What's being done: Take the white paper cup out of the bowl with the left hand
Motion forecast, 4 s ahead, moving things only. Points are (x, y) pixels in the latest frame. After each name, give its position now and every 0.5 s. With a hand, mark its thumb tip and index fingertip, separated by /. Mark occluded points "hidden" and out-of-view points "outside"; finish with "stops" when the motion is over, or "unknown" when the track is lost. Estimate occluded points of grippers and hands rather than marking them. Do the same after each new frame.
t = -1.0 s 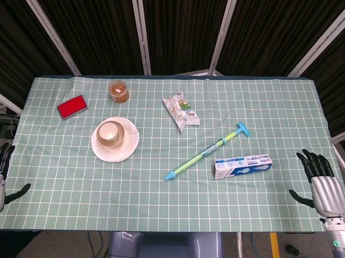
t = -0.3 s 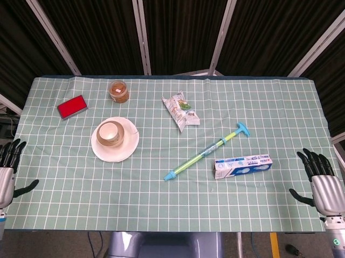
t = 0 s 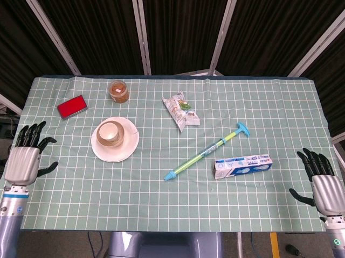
white paper cup: (109, 132) (109, 132) (109, 132) (110, 132) (99, 144) (93, 172) (97, 187) (101, 183) (107, 176)
left robot hand: (57, 163)/(56, 141) (85, 141)/(86, 129) (103, 142)/(105, 133) (106, 144)/(107, 138) (94, 157)/(95, 152) (86, 183)/(87, 179) (89, 197)/(91, 194) (92, 195)/(97, 187) (93, 194)/(108, 167)
right robot hand: (290, 189)/(298, 152) (293, 188)/(302, 150) (298, 186)/(309, 148) (298, 185)/(310, 147) (295, 187)/(307, 149) stops

